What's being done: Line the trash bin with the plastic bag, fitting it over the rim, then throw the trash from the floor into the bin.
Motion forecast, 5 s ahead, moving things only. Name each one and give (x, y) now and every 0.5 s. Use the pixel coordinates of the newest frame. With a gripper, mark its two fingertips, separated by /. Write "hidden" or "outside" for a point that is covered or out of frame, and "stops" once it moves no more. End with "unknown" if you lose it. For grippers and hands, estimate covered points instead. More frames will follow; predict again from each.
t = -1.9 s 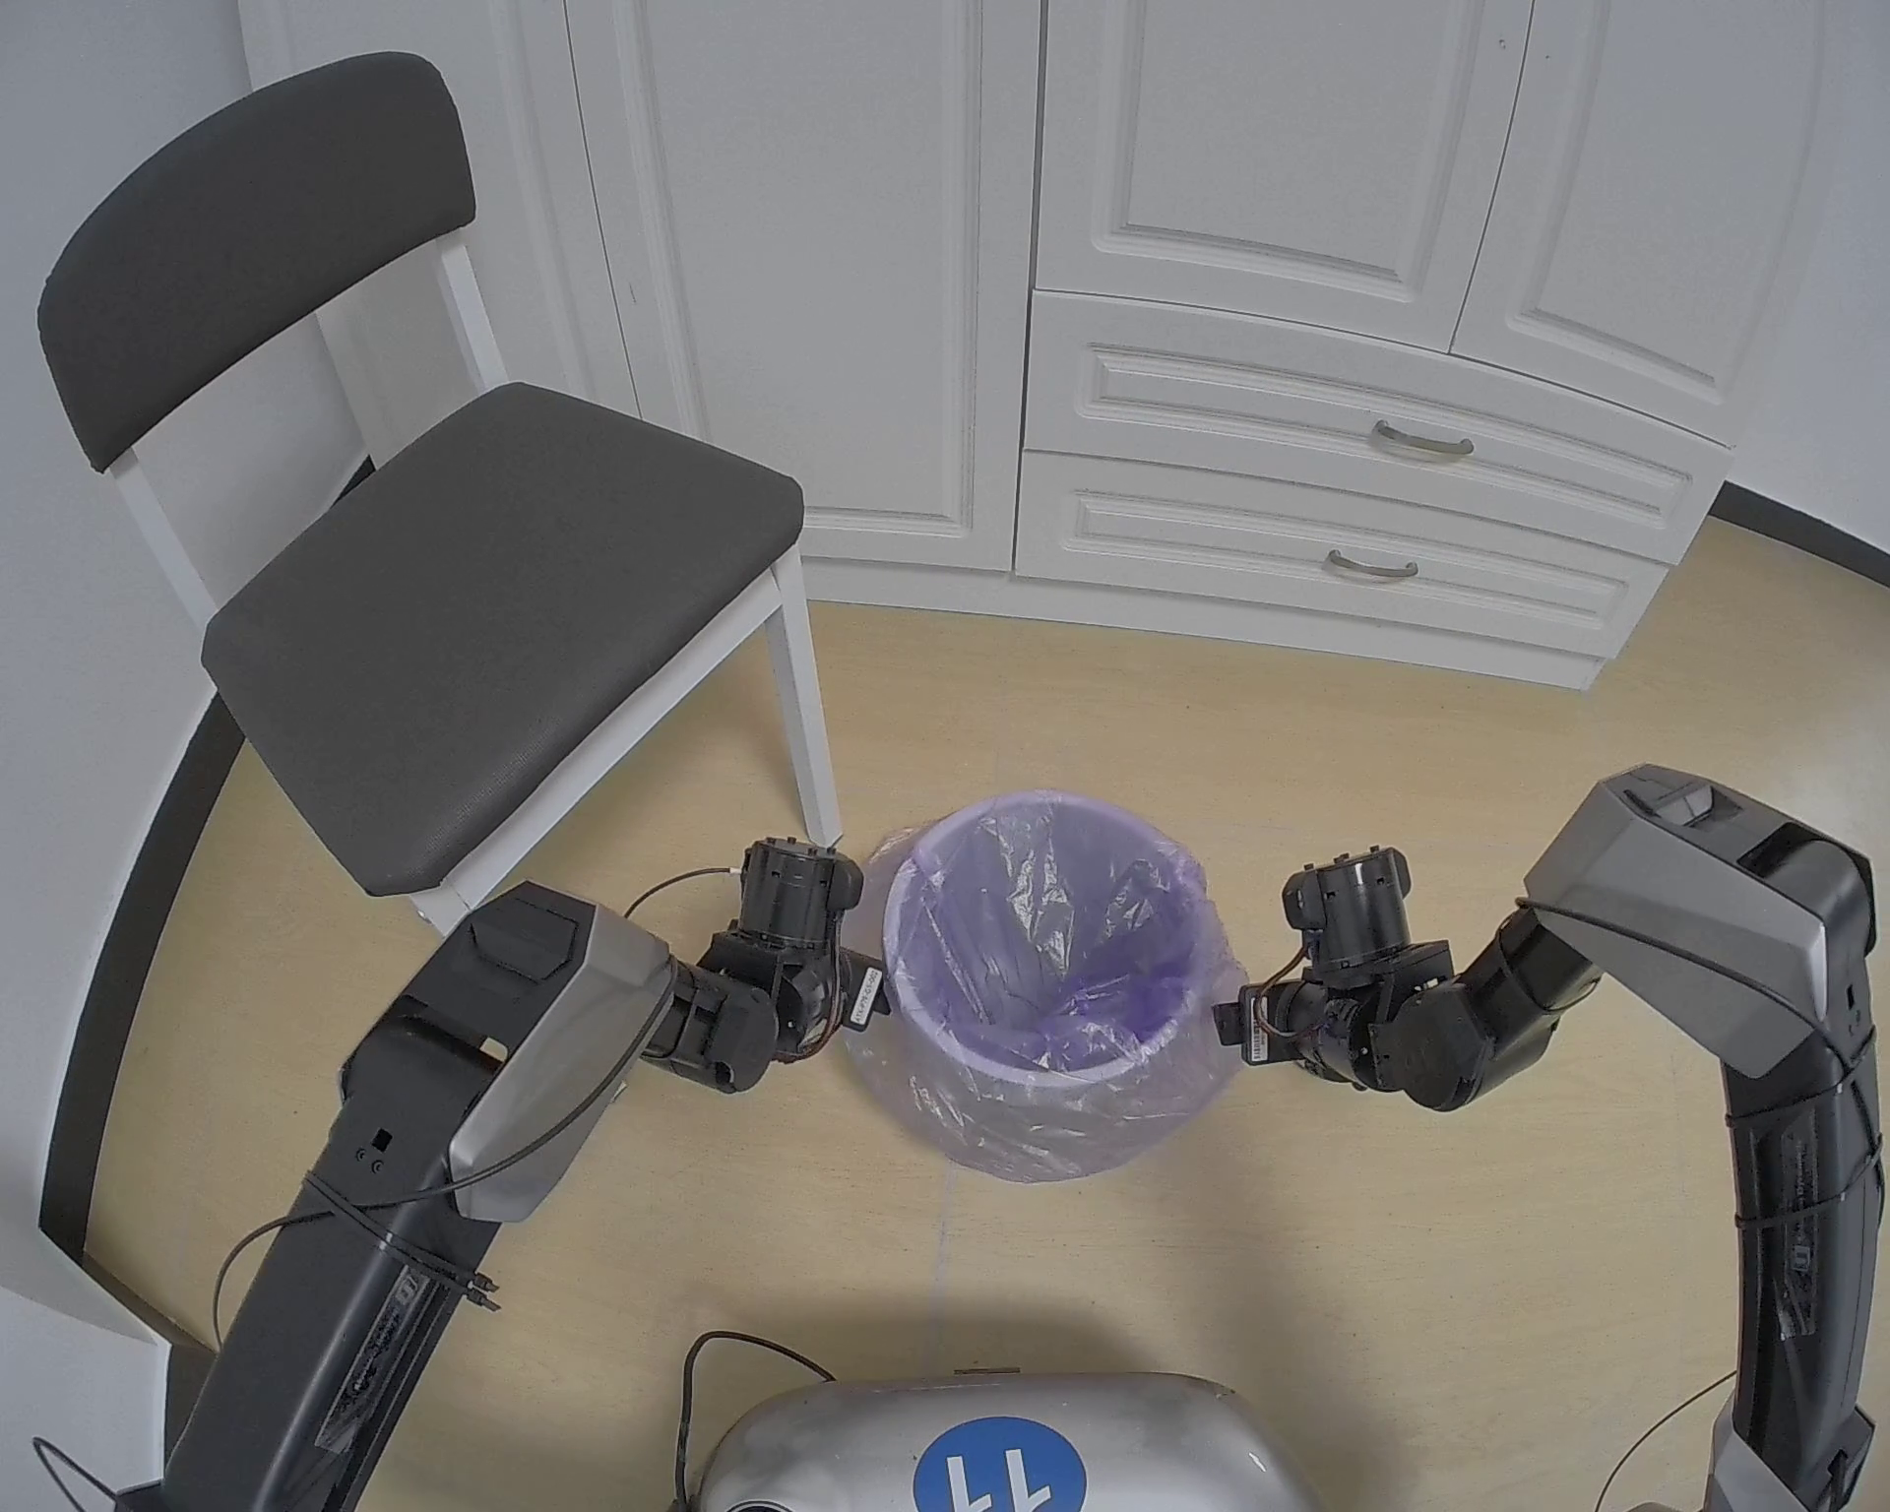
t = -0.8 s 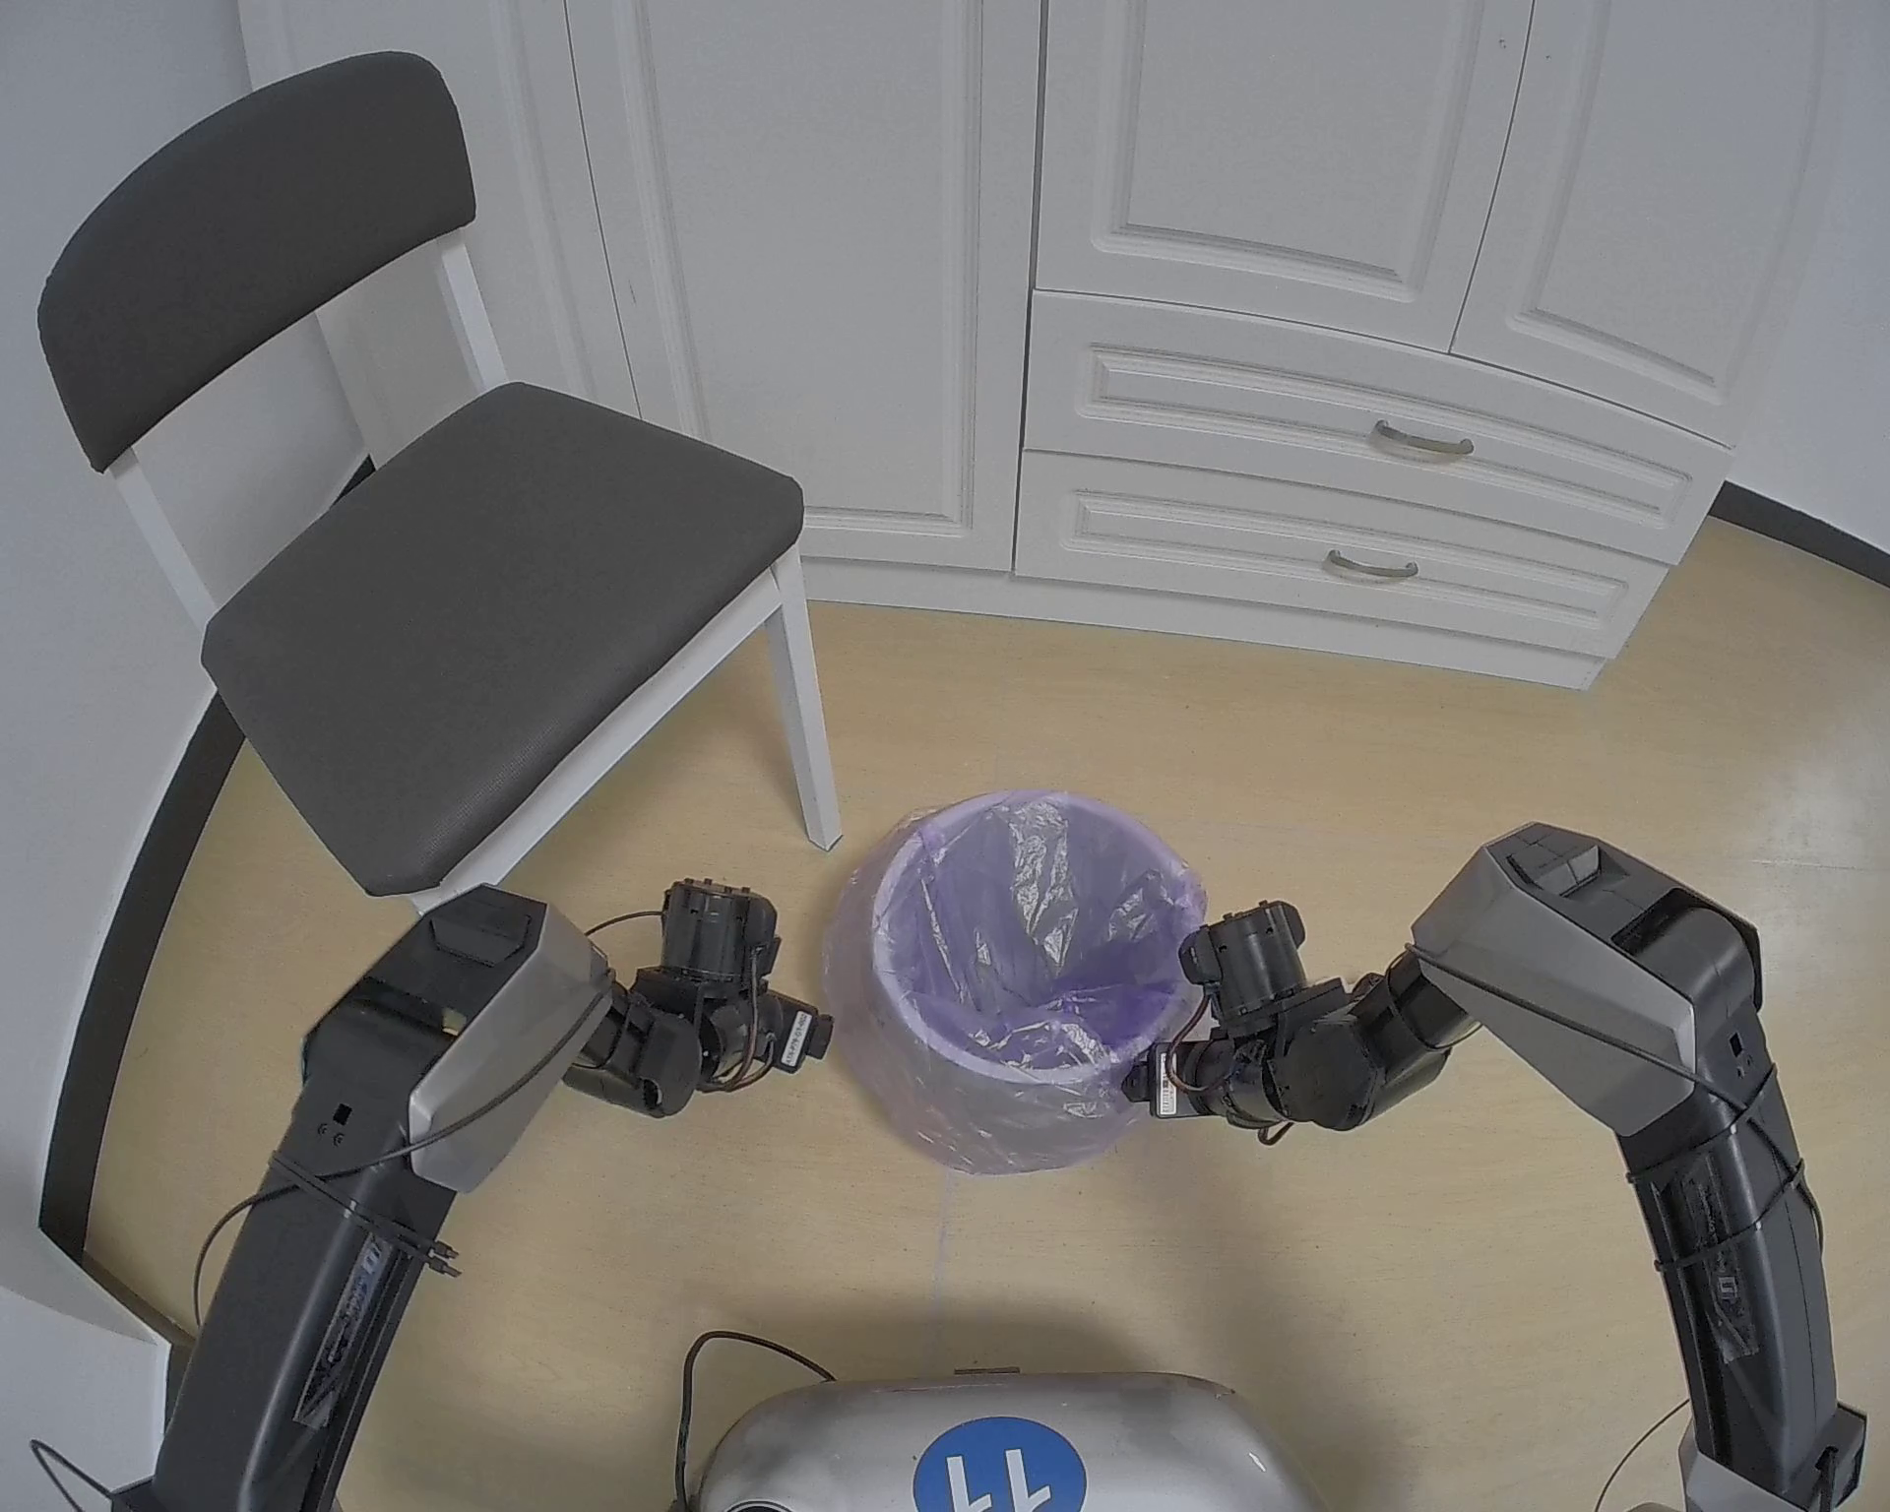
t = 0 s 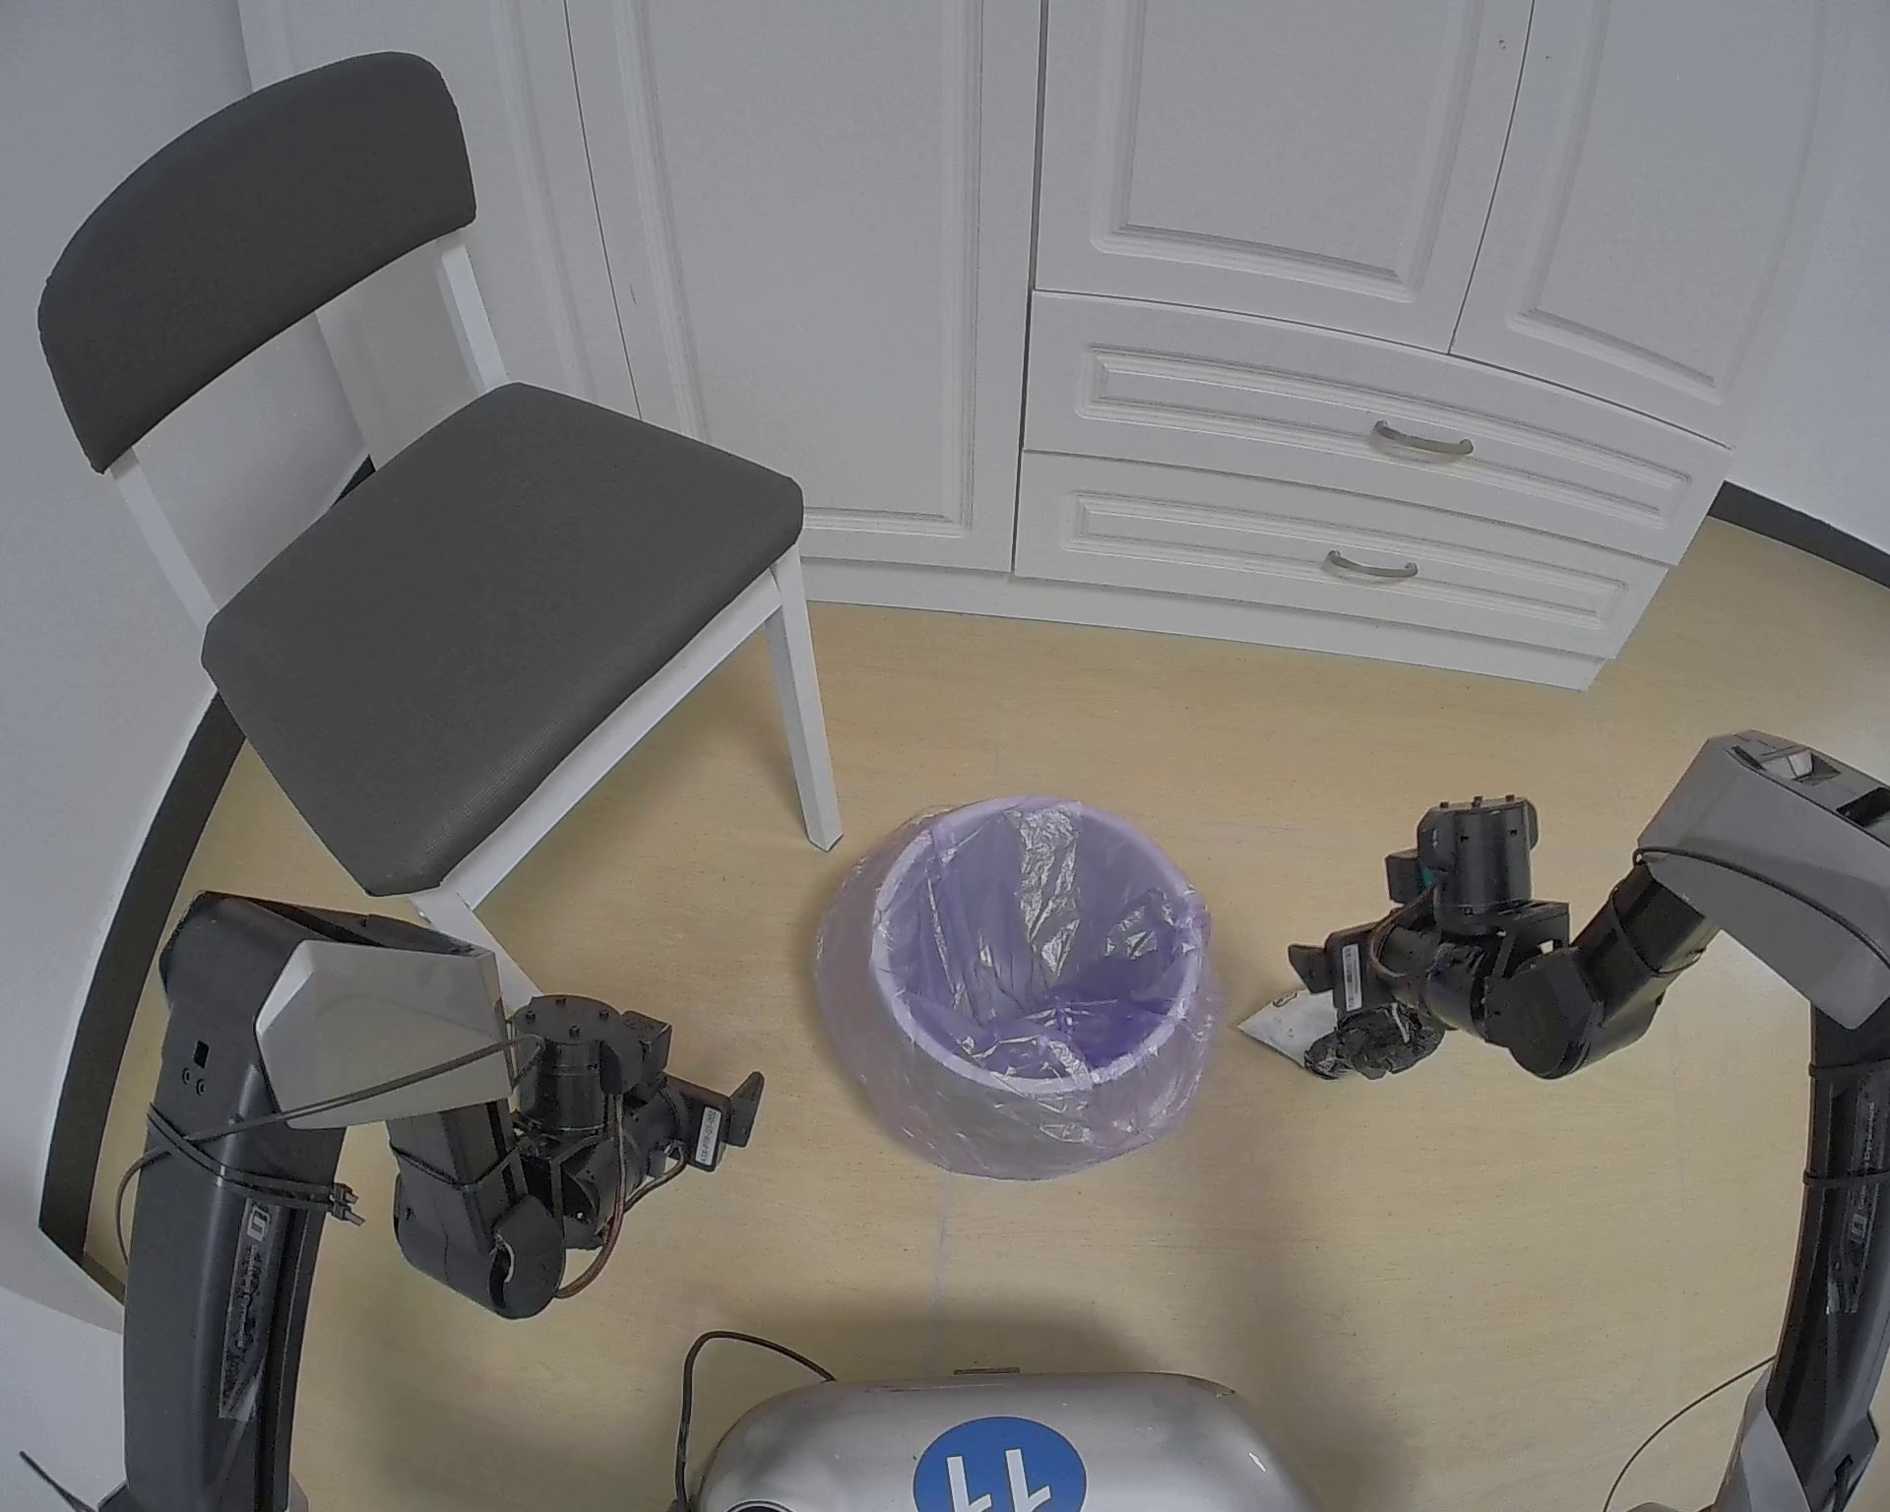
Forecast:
robot's left gripper: (630, 1032)/(754, 1077) (609, 1053)/(736, 1097) (607, 1055)/(735, 1099) (604, 1054)/(732, 1096) (598, 1058)/(729, 1099) (581, 1071)/(712, 1102) (570, 1085)/(701, 1116) (571, 1080)/(703, 1107) (591, 1068)/(726, 1097) (691, 975)/(821, 1000) (759, 903)/(876, 927)
robot's right gripper: (1298, 952)/(1412, 922) (1252, 918)/(1351, 936) (1204, 994)/(1303, 1006) (1180, 1005)/(1283, 1015) (1189, 1013)/(1294, 1023) (1212, 970)/(1319, 984) (1215, 960)/(1319, 977) (1179, 1005)/(1281, 1024) (1191, 1041)/(1296, 1061) (1226, 1032)/(1336, 1040) (1248, 990)/(1358, 998)

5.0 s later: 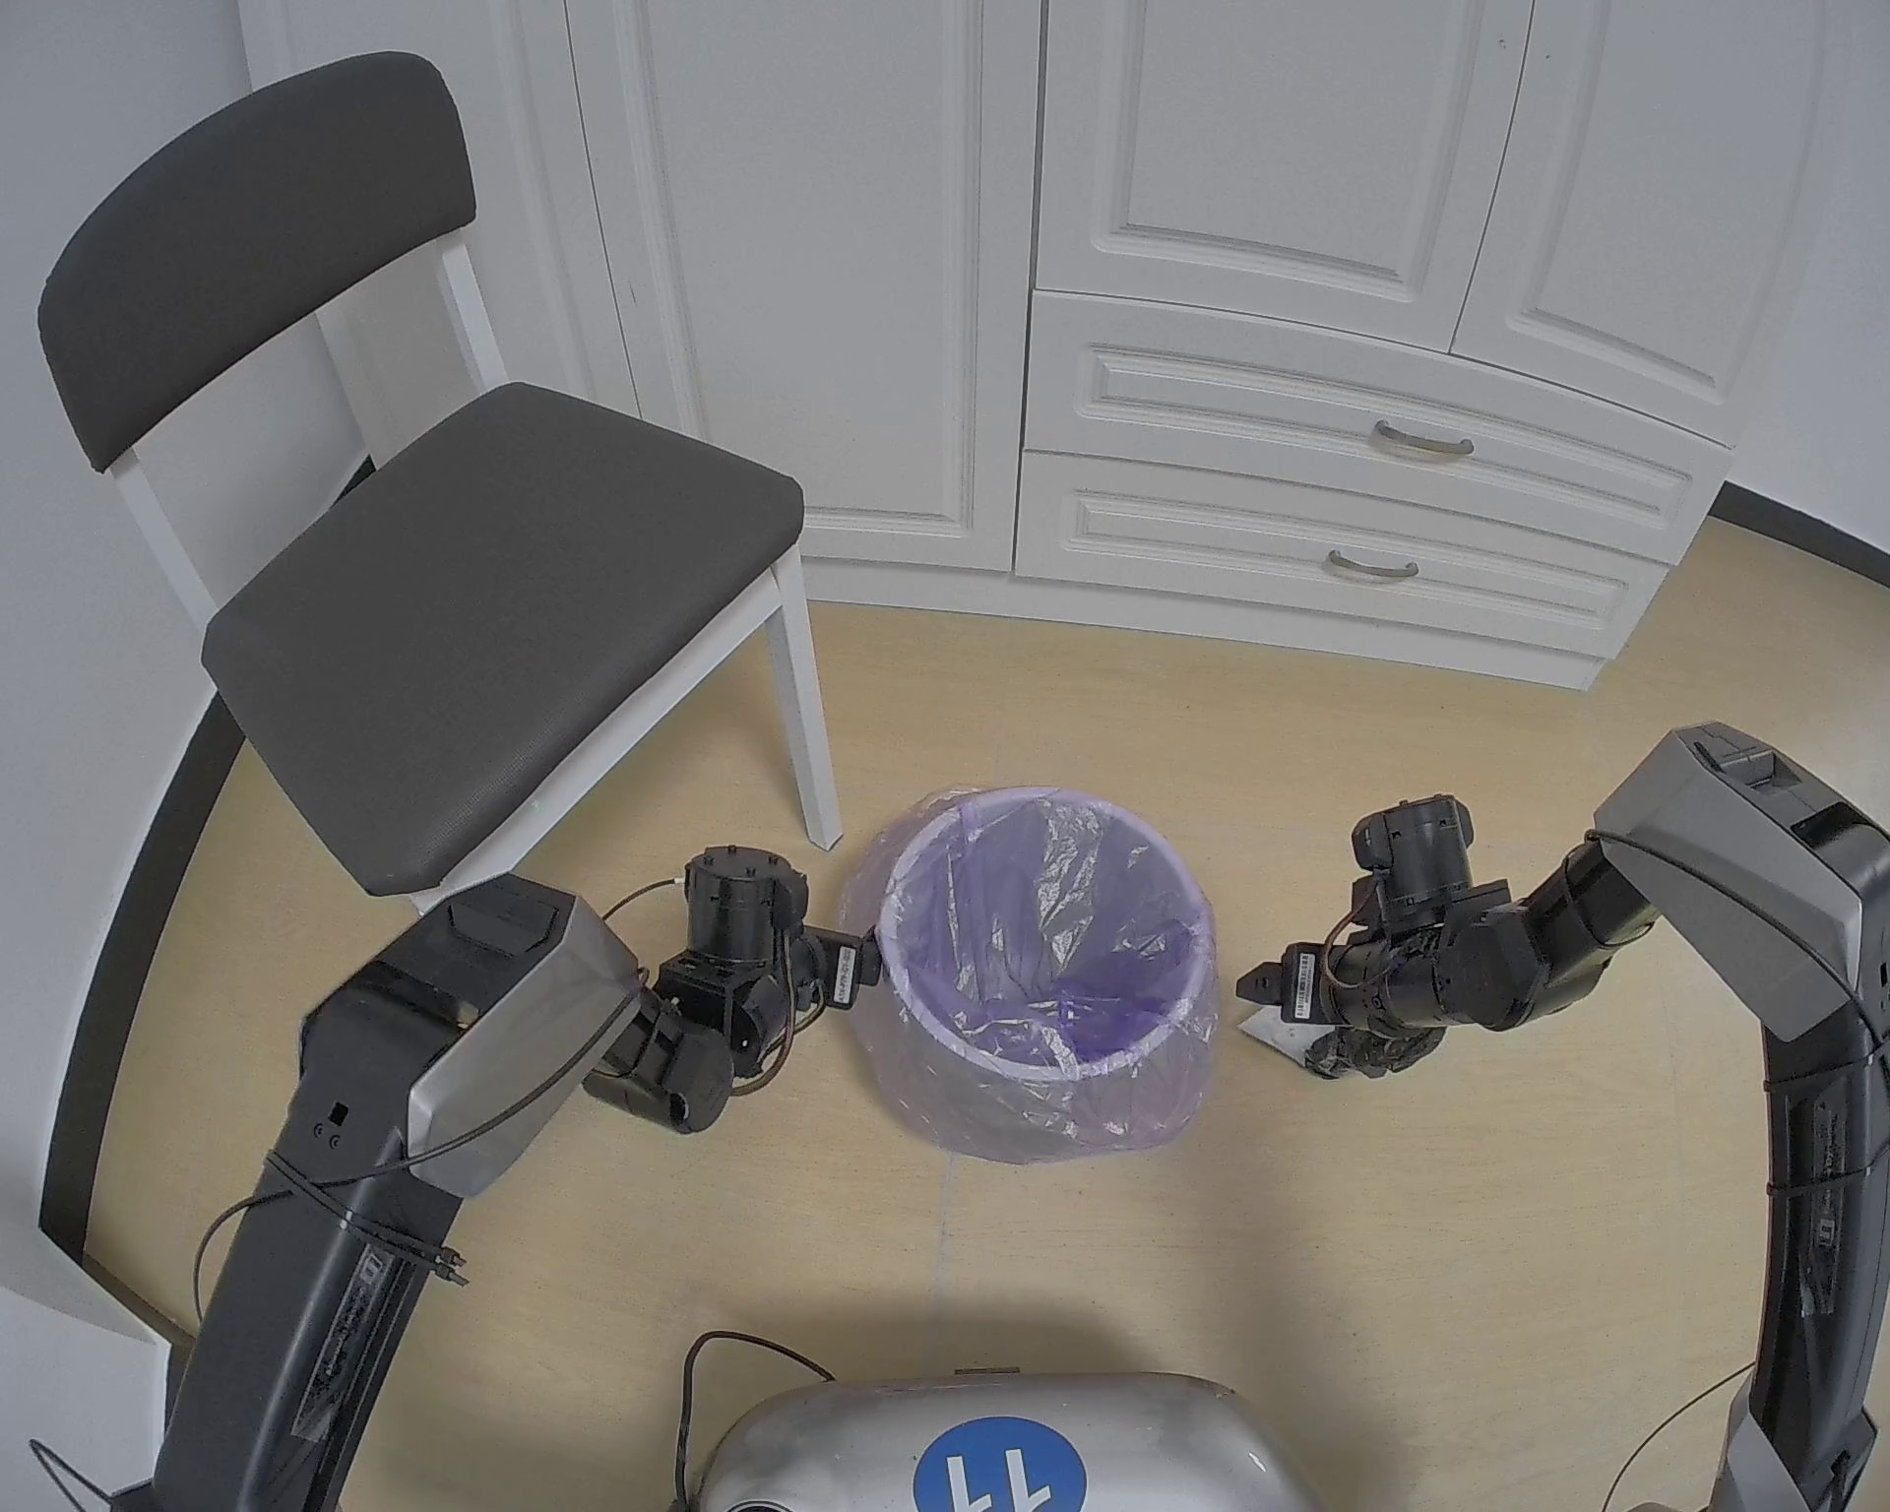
robot's left gripper: (759, 903)/(876, 927) (756, 958)/(863, 985) (748, 948)/(857, 974) (708, 977)/(825, 1008) (664, 986)/(800, 1020) (505, 901)/(685, 943) (364, 831)/(561, 879) (305, 889)/(492, 934) (260, 937)/(434, 983) (217, 882)/(378, 913) (209, 874)/(364, 899)
robot's right gripper: (1248, 990)/(1358, 998) (1229, 950)/(1335, 970) (1183, 1008)/(1289, 1029) (1212, 988)/(1320, 1011) (1308, 948)/(1424, 952) (1507, 784)/(1631, 781) (1711, 818)/(1831, 788) (1666, 868)/(1777, 865) (1526, 890)/(1636, 910) (1391, 971)/(1499, 990) (1350, 1029)/(1458, 1044)

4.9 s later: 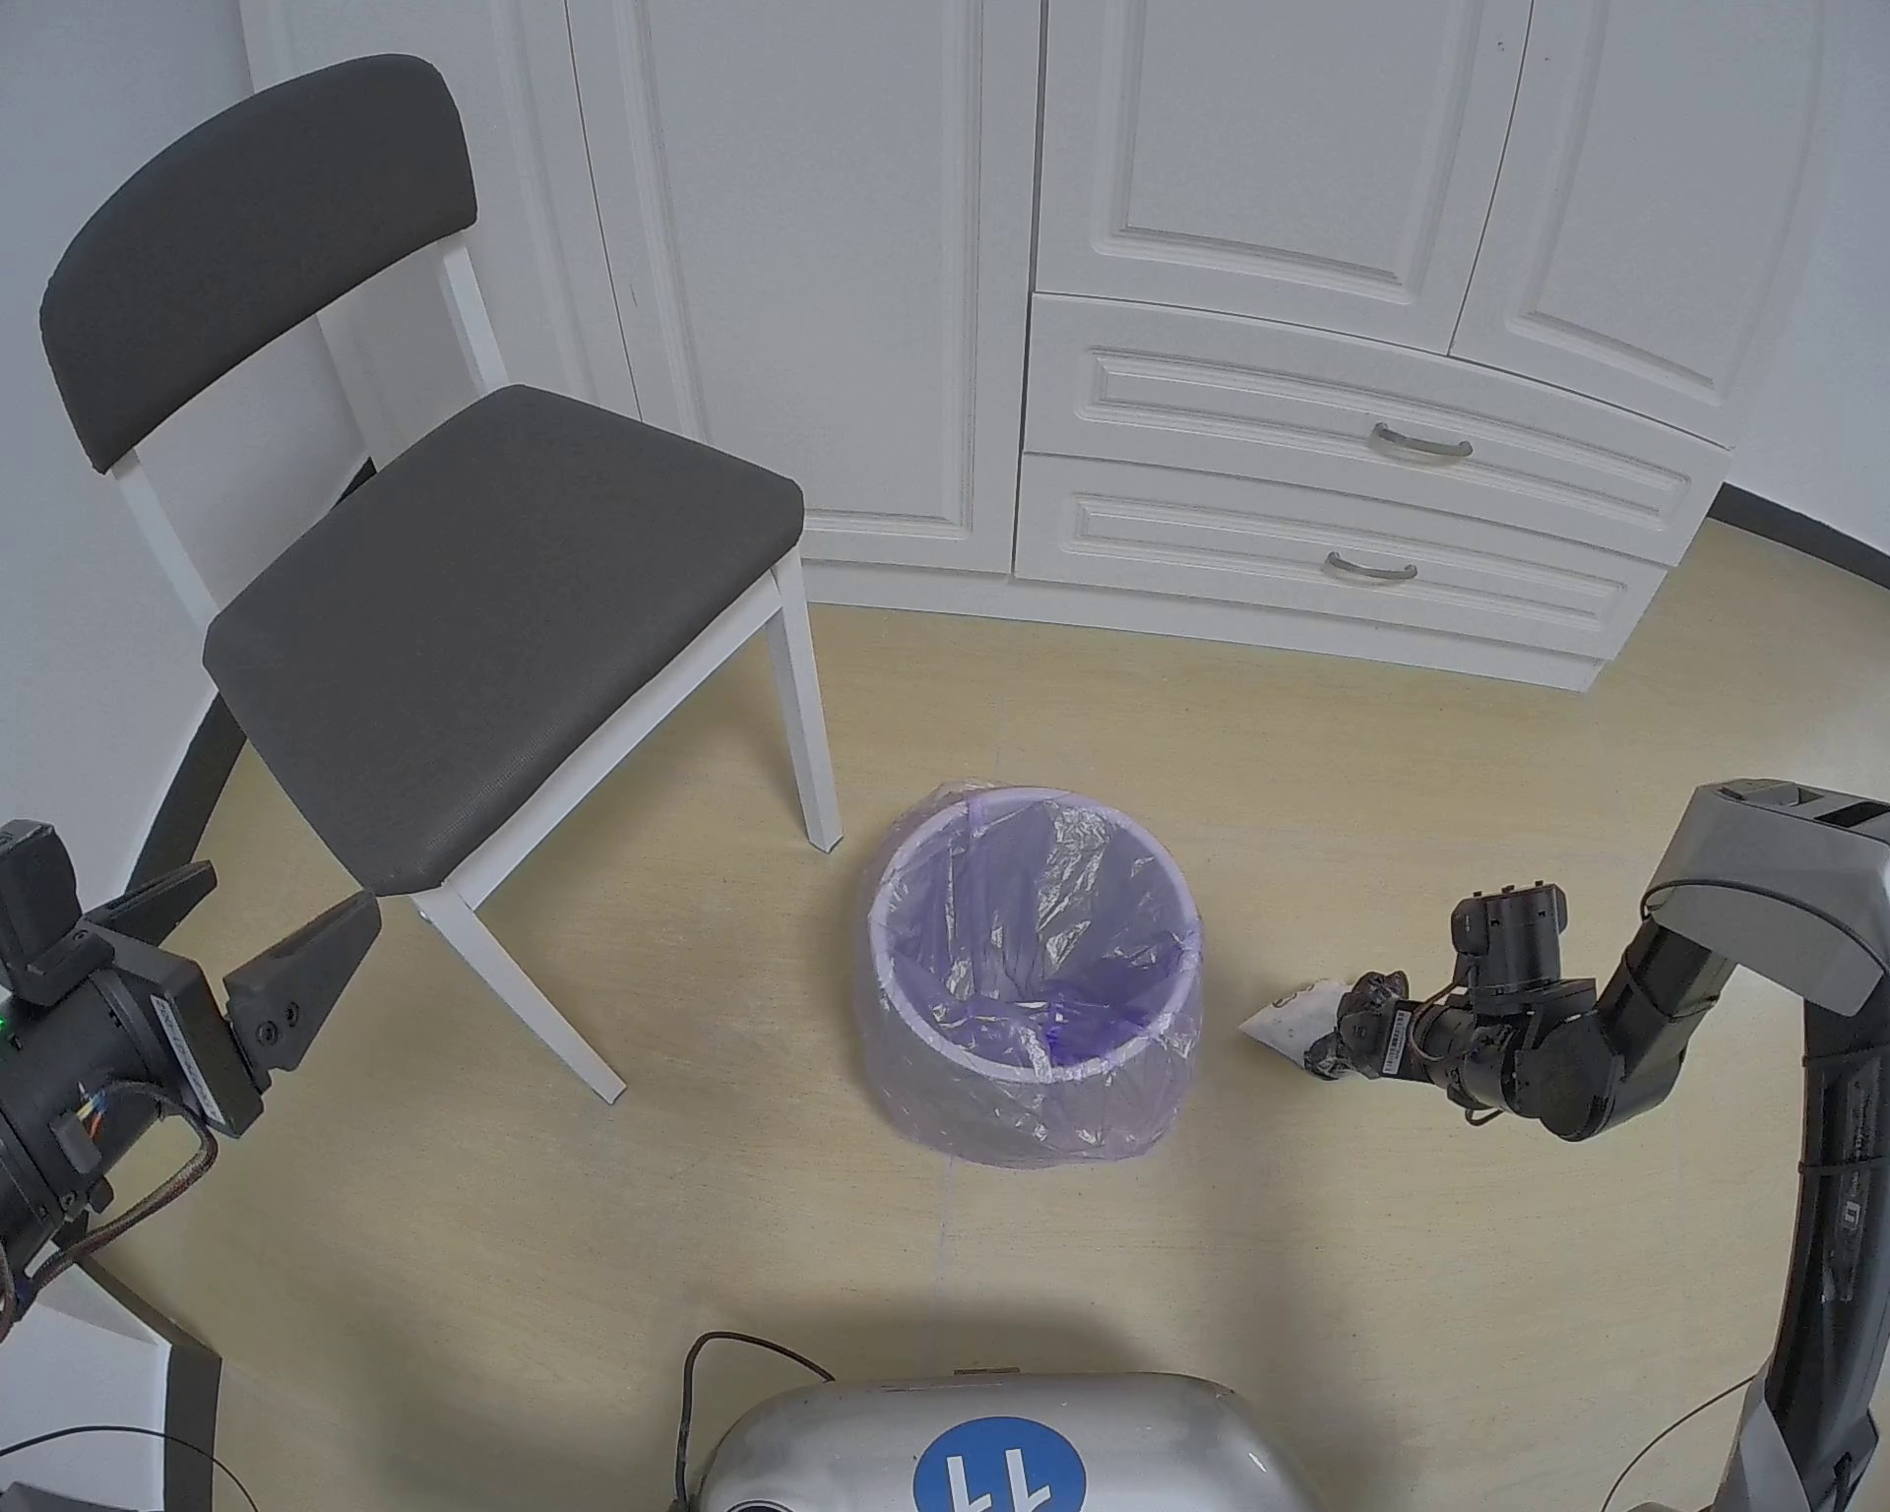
crumpled black and white trash: (1350, 1025) (1350, 1025) (1350, 1025) (1350, 1025) (1350, 1025) (1350, 1030) (1353, 1037) (1359, 1045) (1360, 1008) (1315, 939) (1243, 869)
robot's left gripper: (210, 874)/(366, 901) (206, 872)/(360, 895) (208, 875)/(360, 896) (212, 877)/(364, 898) (218, 881)/(371, 902) (240, 897)/(396, 920) (251, 909)/(408, 934) (251, 902)/(408, 926) (248, 896)/(405, 919) (214, 844)/(366, 853) (179, 805)/(327, 806)
robot's right gripper: (1353, 1027)/(1461, 1042) (1337, 1002)/(1437, 1032) (1346, 977)/(1440, 1017) (1365, 972)/(1462, 1013) (1365, 962)/(1464, 996) (1351, 991)/(1448, 1024) (1344, 1018)/(1438, 1051) (1366, 1034)/(1421, 1054) (1388, 1018)/(1395, 1020) (1382, 866)/(1389, 871) (1297, 858)/(1306, 861)

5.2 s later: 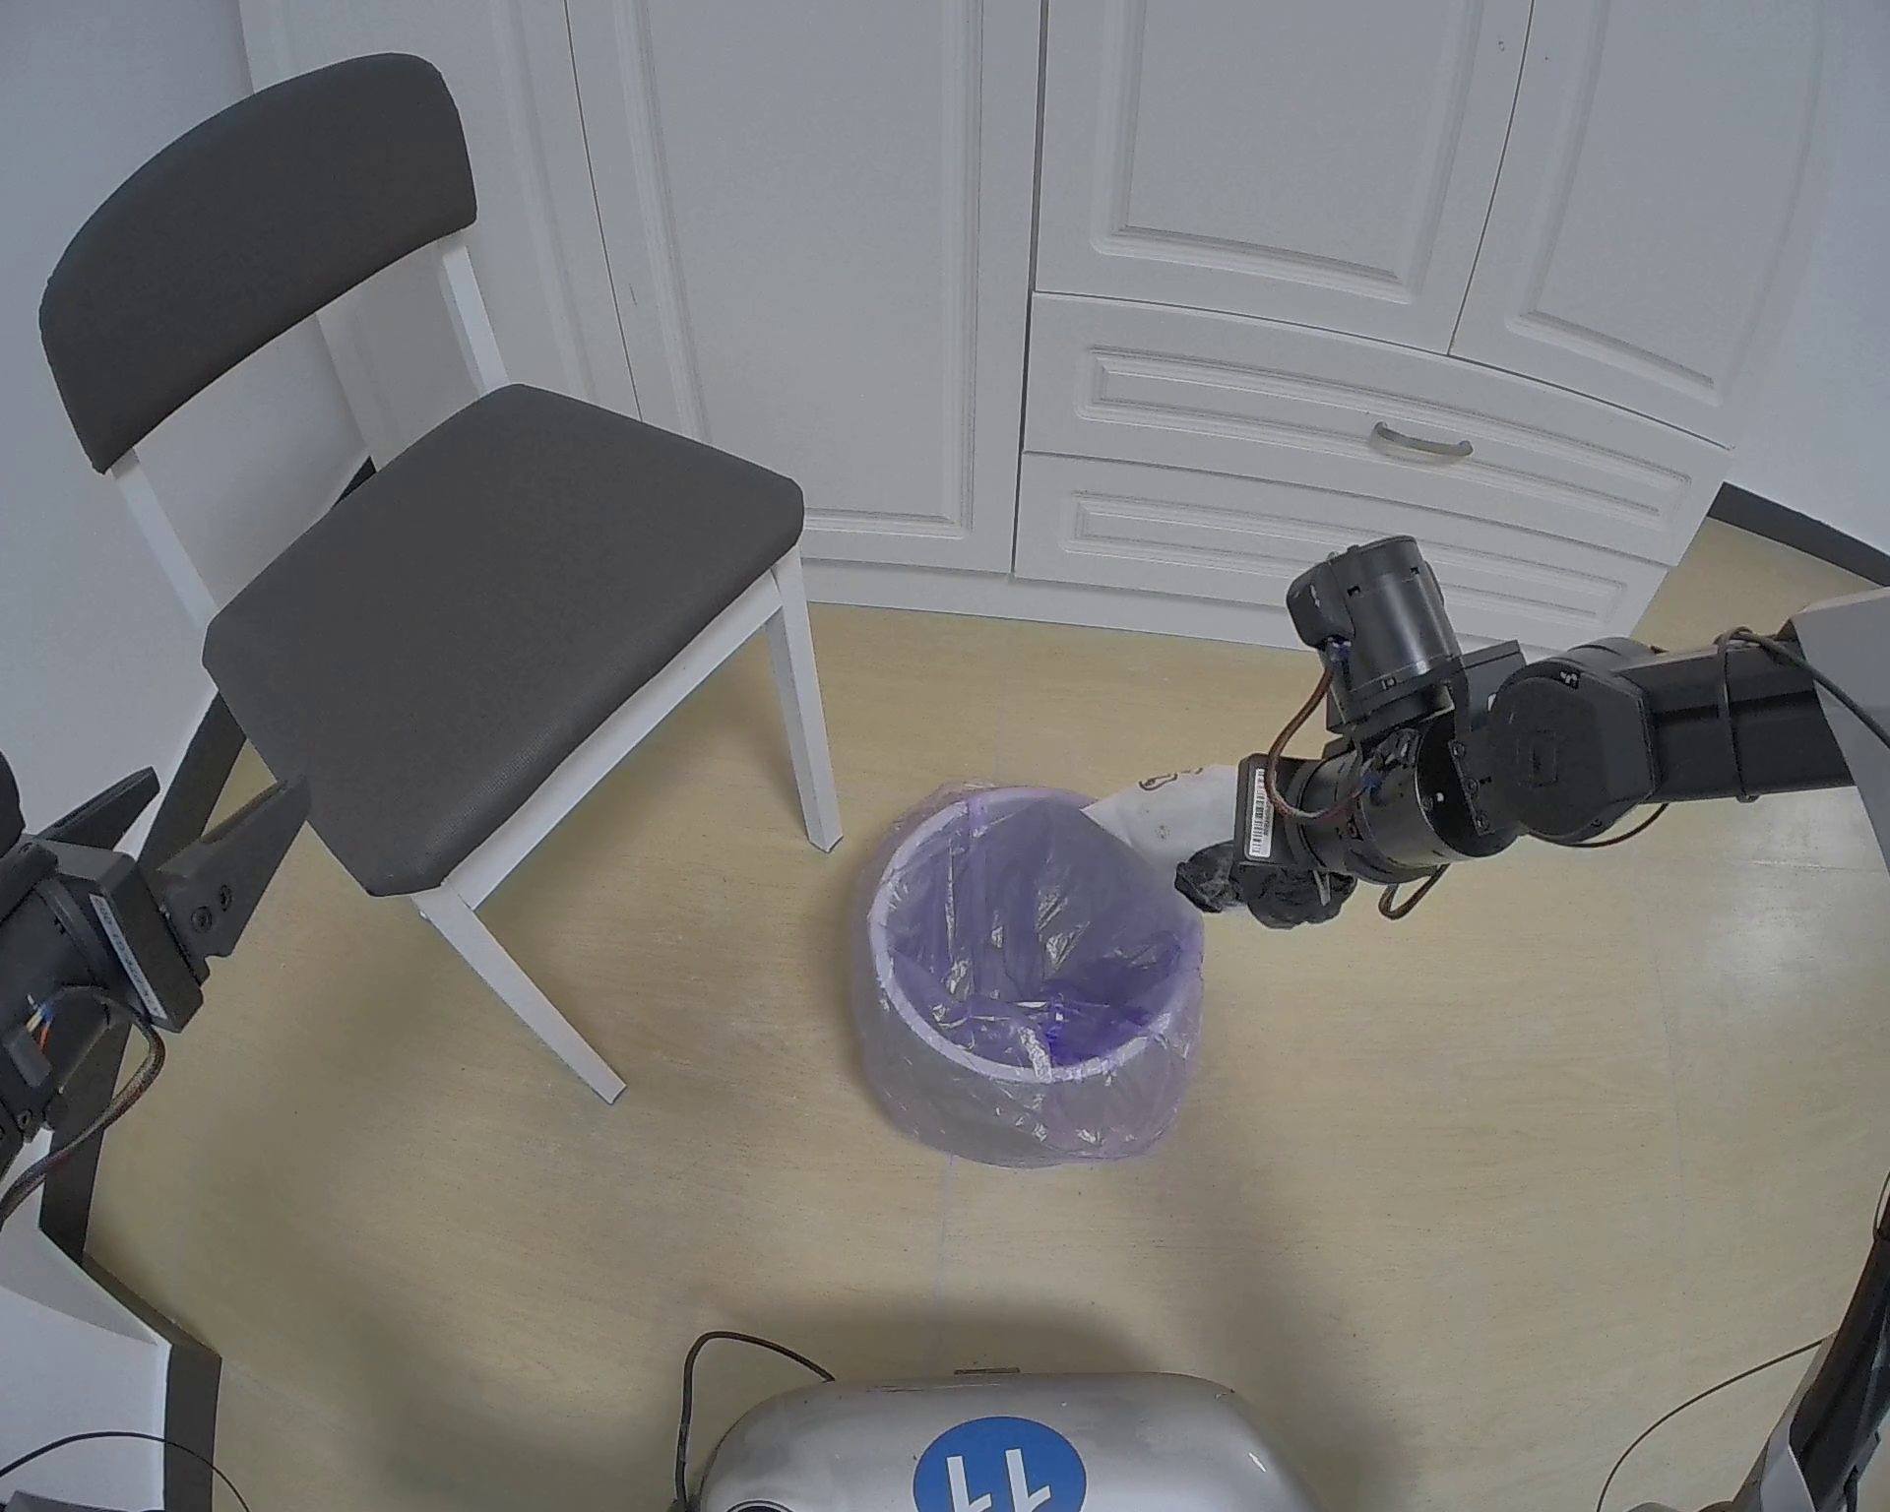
crumpled black and white trash: (1214, 842) (1179, 780) (1104, 732) (1068, 835) (1065, 863) (1068, 864) (1071, 865) (1059, 894) (1043, 930) (1037, 952) (1046, 954)
robot's left gripper: (152, 780)/(295, 781) (122, 749)/(256, 751) (118, 731)/(247, 733) (93, 701)/(218, 690) (76, 686)/(196, 669) stops
robot's right gripper: (1276, 833)/(1286, 834) (1270, 765)/(1278, 757) (1182, 708)/(1185, 697) (1117, 843)/(1118, 833) (1085, 897)/(1086, 888) (1071, 927)/(1072, 918) (1110, 858)/(1111, 850) (1066, 957)/(1066, 948) (1078, 965)/(1079, 957) (1061, 974)/(1061, 967) (1055, 964)/(1056, 942)

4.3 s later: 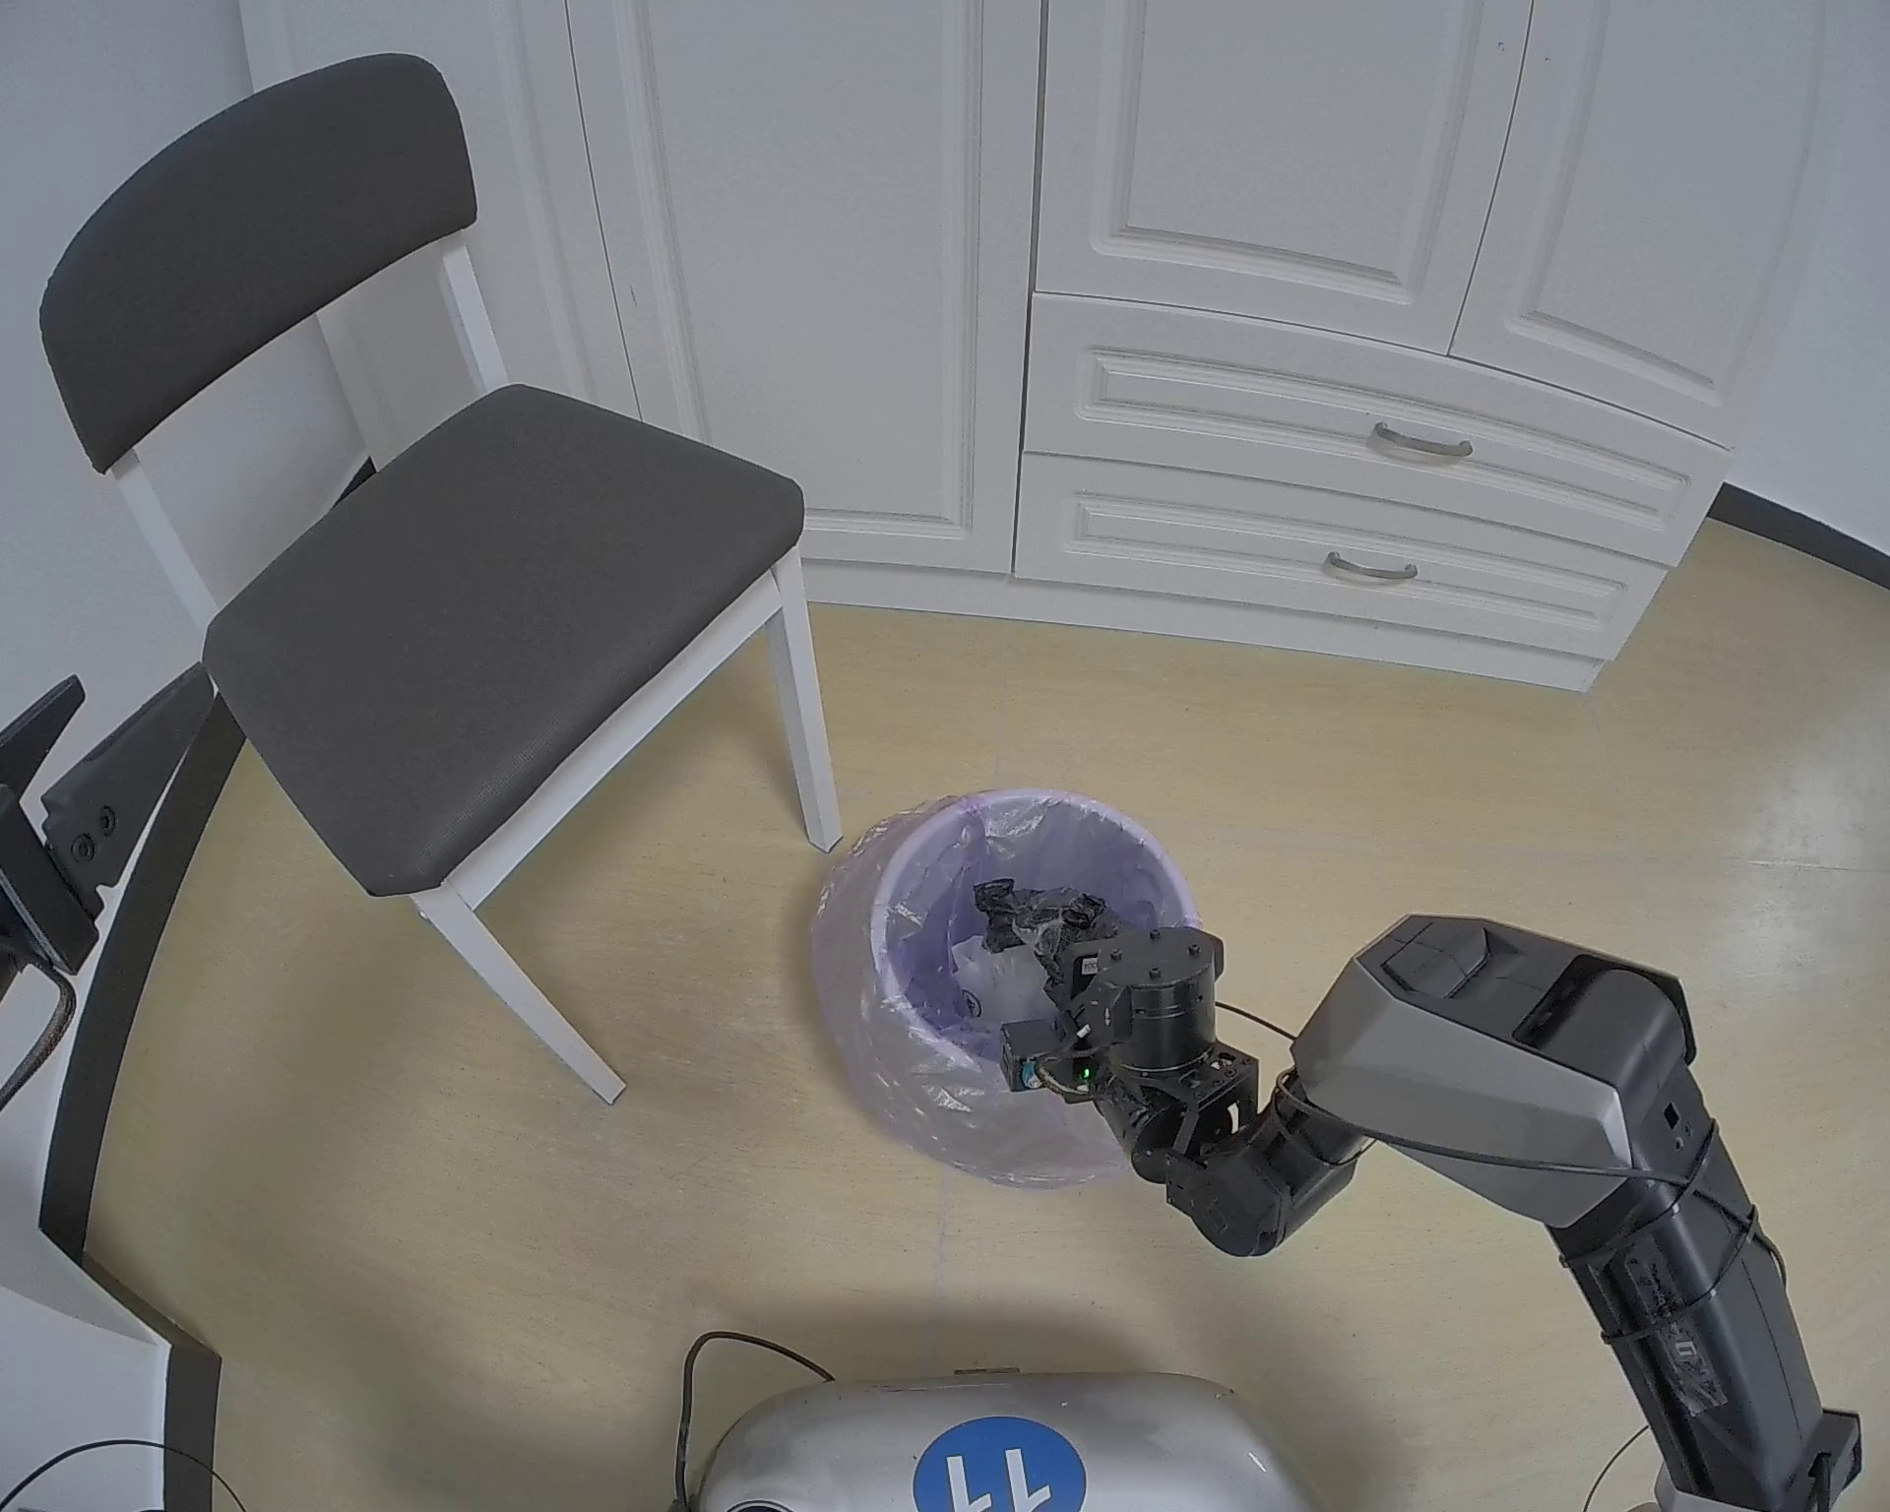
robot's left gripper: (76, 689)/(196, 675) (75, 686)/(194, 670) (73, 684)/(192, 668) (72, 687)/(191, 673) (96, 711)/(217, 714) (153, 772)/(284, 794) (124, 854)/(255, 865) (60, 901)/(182, 910) outside/(53, 936) outside outside/(12, 1177)
robot's right gripper: (1066, 967)/(1066, 959) (1055, 962)/(1055, 954) (1050, 1010)/(1055, 888) (1037, 933)/(1052, 803) (1085, 842)/(1137, 698) (1286, 826)/(1426, 714) (1626, 765)/(1756, 785) (1860, 762)/outside outside outside outside

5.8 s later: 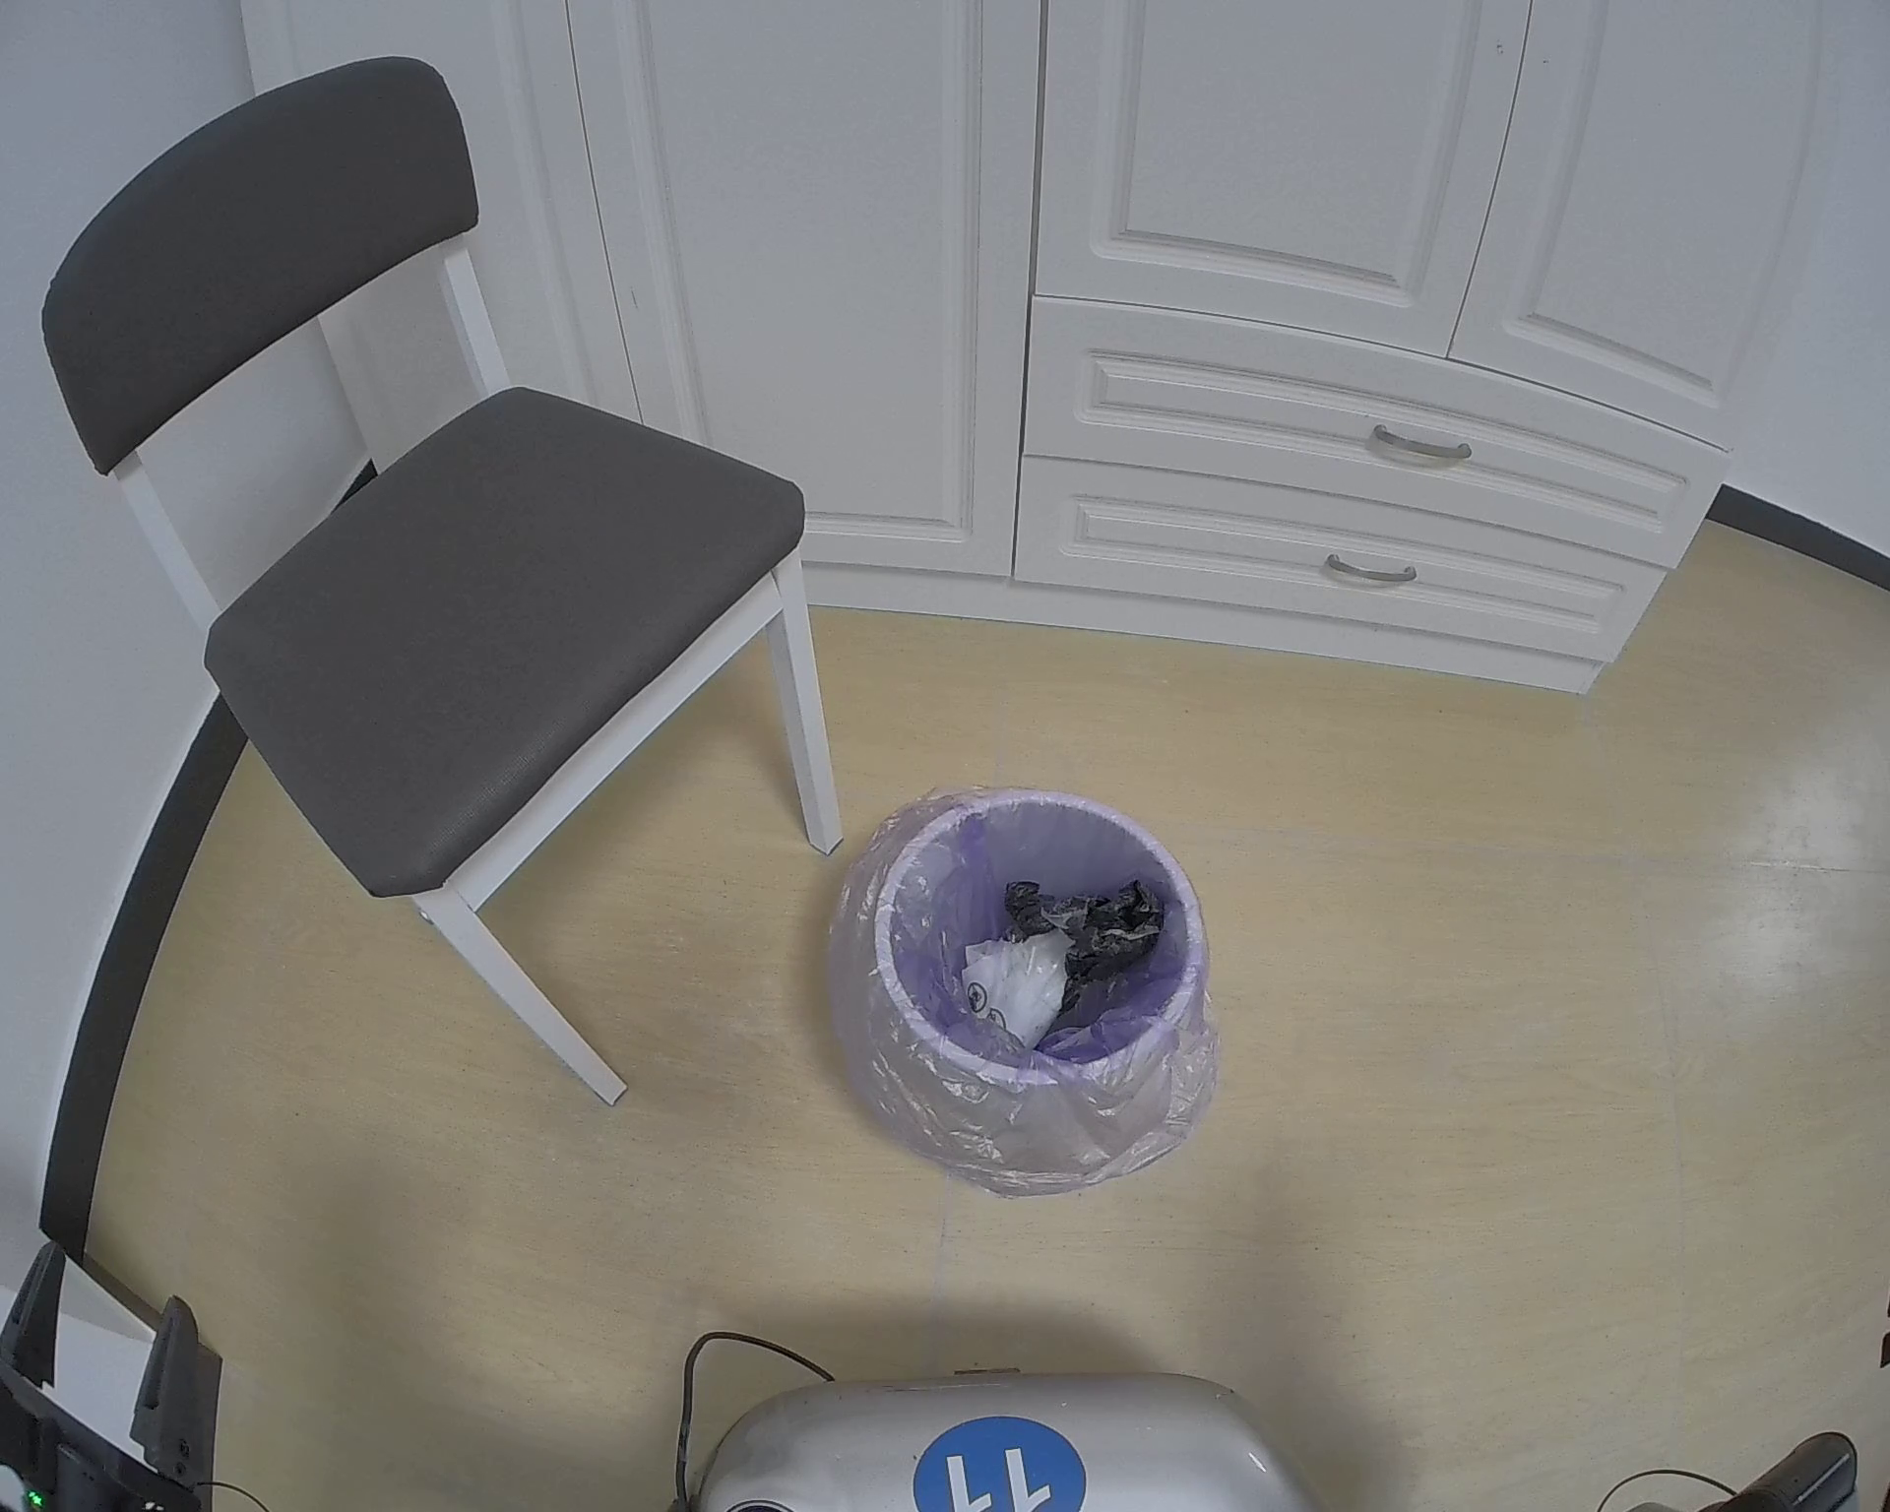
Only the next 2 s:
robot's right gripper: outside (1810, 1235)/outside (1774, 1272)/(1879, 1194) (1743, 1305)/(1851, 1226) (1757, 1290)/(1859, 1219)

